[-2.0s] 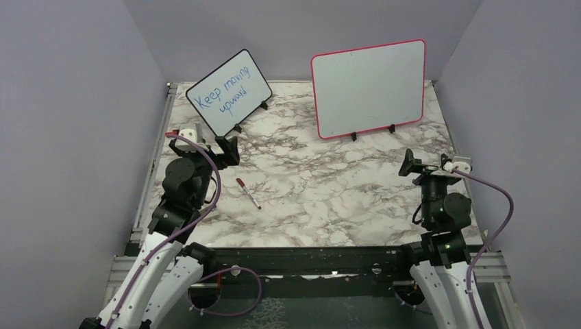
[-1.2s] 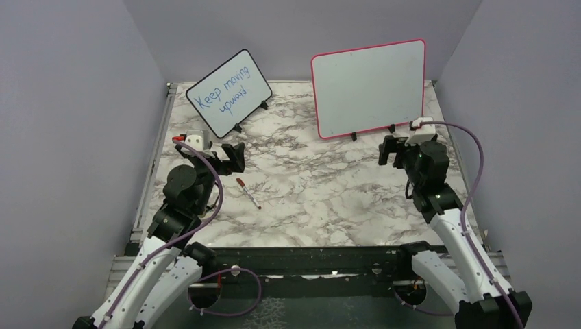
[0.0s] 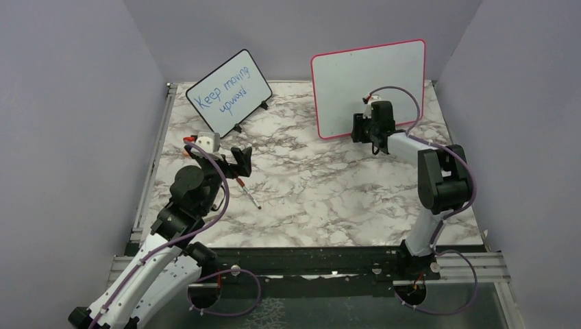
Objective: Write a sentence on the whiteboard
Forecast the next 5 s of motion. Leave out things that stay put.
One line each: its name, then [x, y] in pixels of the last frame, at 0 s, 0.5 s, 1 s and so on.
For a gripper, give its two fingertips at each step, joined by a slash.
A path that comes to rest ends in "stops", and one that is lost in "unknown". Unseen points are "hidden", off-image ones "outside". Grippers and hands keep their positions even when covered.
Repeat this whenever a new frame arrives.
red-framed whiteboard: [369, 89] [369, 89] [360, 102] [349, 114] [342, 122] [336, 130] [332, 134] stops
robot's left gripper: [221, 143]/[250, 147] [221, 143]/[251, 147] [221, 143]/[250, 147] [217, 143]/[247, 146] [210, 144]/[240, 144] [208, 145]/[238, 143] [213, 151]/[242, 146] [220, 169]/[246, 160] [227, 184]/[246, 175] [235, 184]/[243, 180] [238, 183]/[240, 182]
robot's right gripper: [351, 135]/[362, 134] [350, 135]/[354, 135] [344, 145]/[347, 145] [327, 171]/[330, 170] [320, 180]/[323, 179] [315, 183]/[324, 180] [327, 168]/[353, 164] [353, 166]/[383, 167] [368, 163]/[397, 166] [374, 162]/[403, 167] [370, 164]/[398, 167]

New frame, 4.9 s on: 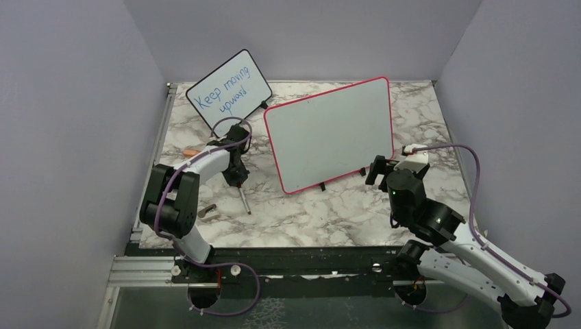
white marker pen: [244, 198] [245, 192] [253, 172] [267, 157] [283, 149] [289, 148] [291, 148] [292, 147] [293, 147] [296, 153] [307, 155]
red marker cap: [239, 184] [236, 178] [242, 159] [253, 144] [268, 136] [274, 137] [276, 137] [277, 137] [278, 136] [265, 132] [254, 140]
robot's left gripper: [237, 184]/[241, 182] [237, 181]/[237, 181] [242, 155]/[242, 154] [251, 141]/[251, 141] [266, 133]/[267, 132] [273, 133]/[273, 133] [275, 135]/[275, 135] [276, 134]/[276, 134] [276, 133]/[276, 133] [263, 129]/[263, 129] [251, 136]/[251, 136]
robot's right gripper: [372, 163]/[401, 167] [359, 168]/[387, 167] [330, 165]/[350, 158] [309, 156]/[323, 150] [298, 152]/[308, 149] [290, 151]/[295, 150] [290, 149]/[294, 149] [291, 149]/[293, 149] [293, 149]/[295, 149] [300, 157]/[301, 157] [312, 160]/[313, 160]

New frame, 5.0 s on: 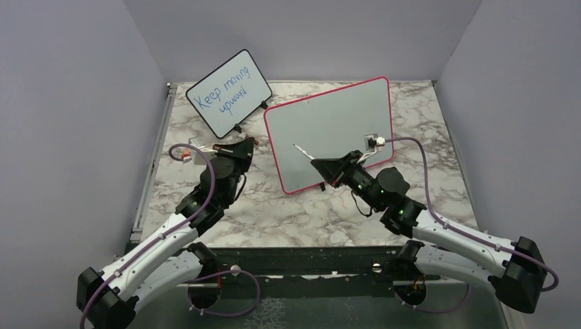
white marker pen: [308, 155] [324, 158] [338, 161] [340, 160] [342, 156] [341, 153] [338, 147] [331, 145] [324, 145] [319, 145] [310, 146]
red marker cap: [253, 142] [253, 176] [239, 183] stops
robot's left gripper: [251, 138]/[251, 138] [251, 172]/[251, 172] [237, 180]/[237, 180] [238, 181]/[240, 180] [235, 182]/[242, 179] [226, 159]/[251, 152] [238, 123]/[260, 121] [259, 108]/[271, 111] [271, 113]/[276, 115] [275, 118]/[275, 118] [275, 121]/[275, 121]
robot's right gripper: [313, 160]/[314, 160] [328, 162]/[330, 162] [340, 163]/[342, 162] [342, 163]/[344, 163] [344, 159]/[346, 158] [341, 152]/[344, 152] [338, 148]/[341, 147] [332, 146]/[335, 144] [324, 146]/[327, 145] [319, 147]/[321, 145] [308, 148]/[311, 146]

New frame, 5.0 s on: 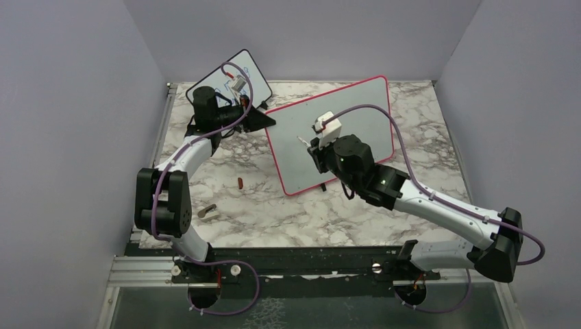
white marker pen: [310, 146] [306, 144] [300, 144] [294, 143] [291, 142] [288, 141] stops
robot's right gripper: [309, 148]/[312, 146] [305, 147]/[308, 145] [299, 148]/[302, 146] [294, 148]/[297, 146] [289, 142]/[292, 141] [286, 142]/[289, 140] [285, 144]/[288, 142] [284, 143]/[287, 142] [284, 142]/[287, 141] [286, 144]/[289, 142] [289, 146]/[292, 145]

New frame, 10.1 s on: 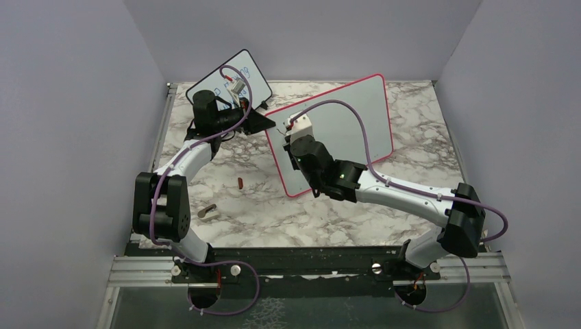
white marker pen: [290, 138] [290, 139] [290, 140] [292, 144] [293, 148] [304, 154] [302, 150] [302, 147] stops
robot's right gripper: [292, 145]/[295, 144] [291, 147]/[294, 146] [292, 147]/[295, 146] [294, 150]/[297, 149] [297, 155]/[300, 154] [303, 155]/[306, 154] [300, 151]/[303, 149] stops

